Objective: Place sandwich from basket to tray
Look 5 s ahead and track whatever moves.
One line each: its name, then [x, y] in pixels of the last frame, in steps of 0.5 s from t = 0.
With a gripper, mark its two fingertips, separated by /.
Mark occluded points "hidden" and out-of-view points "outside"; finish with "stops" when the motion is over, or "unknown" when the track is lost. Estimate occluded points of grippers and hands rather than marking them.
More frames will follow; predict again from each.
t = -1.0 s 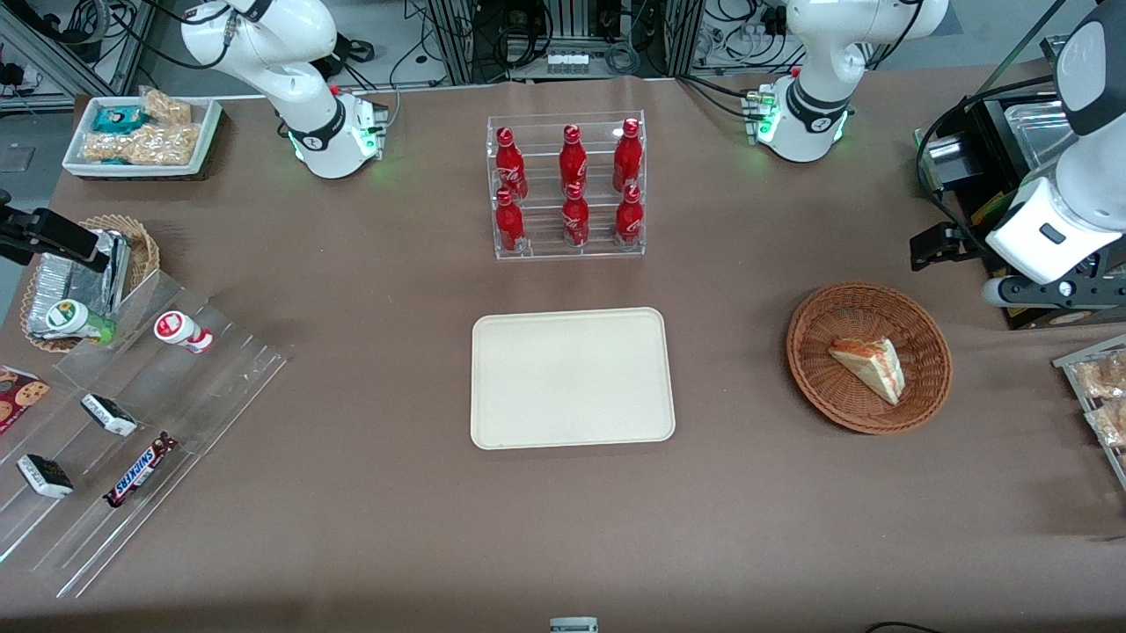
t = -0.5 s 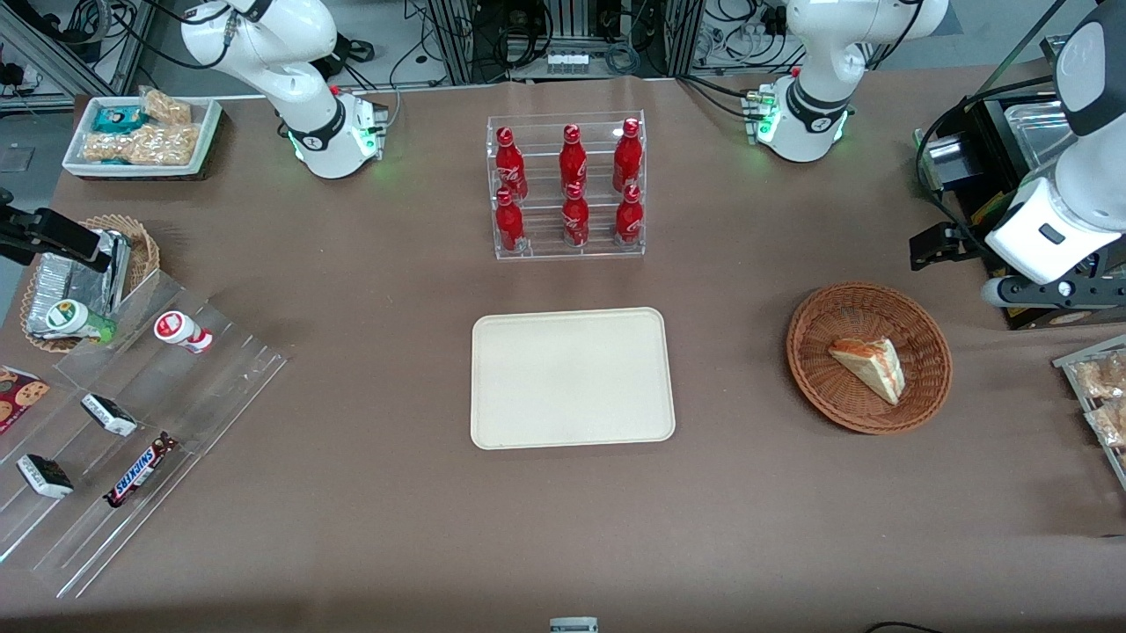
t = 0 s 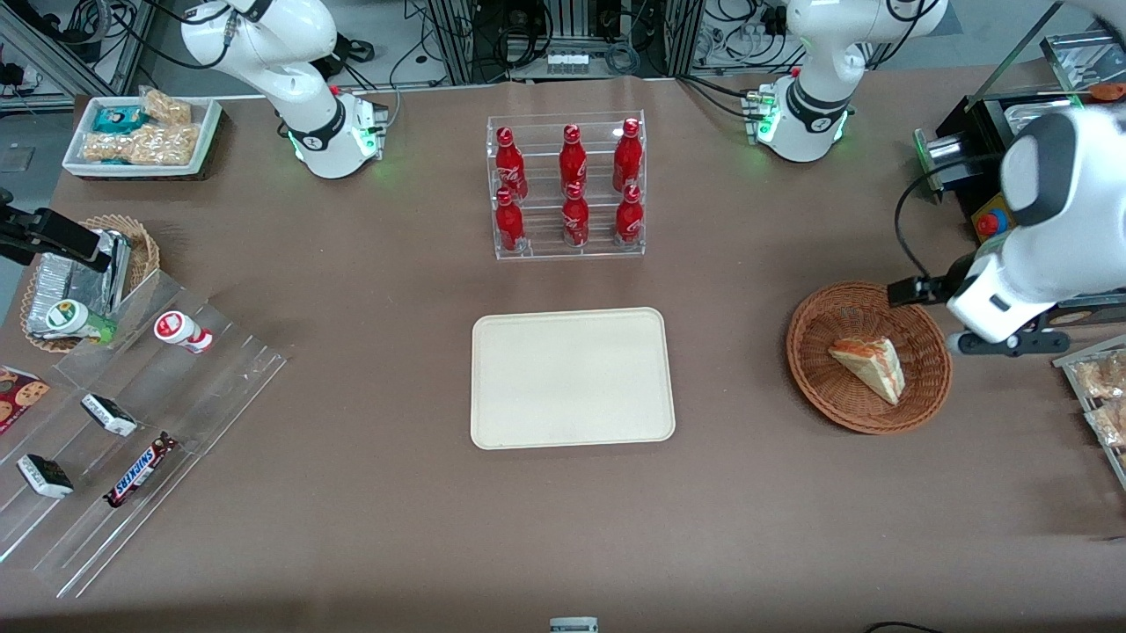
triangular sandwich: [871, 366] [871, 366] [871, 366] [872, 368] [786, 365] [665, 372] [574, 384] [568, 385] stops
gripper: [894, 301]/[954, 299] [872, 344]/[914, 320] [874, 376]/[896, 341] [879, 375]/[887, 360] [795, 366]/[803, 359] [646, 367]/[653, 364] [571, 374]/[578, 373] [561, 375]/[578, 373] [571, 344]/[627, 336] [673, 360]/[729, 342] [824, 348]/[883, 336]

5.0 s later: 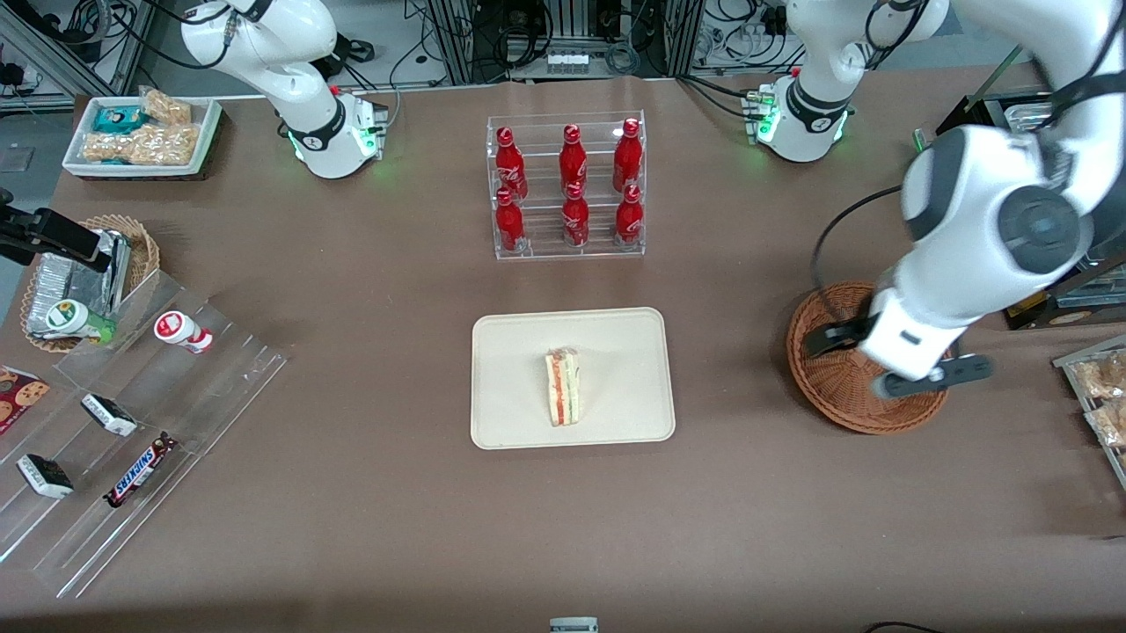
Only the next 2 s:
gripper: [816, 352]/[875, 339] [904, 305]/[970, 300] [930, 276]/[1003, 277] [923, 271]/[995, 273] [919, 270]/[992, 273]

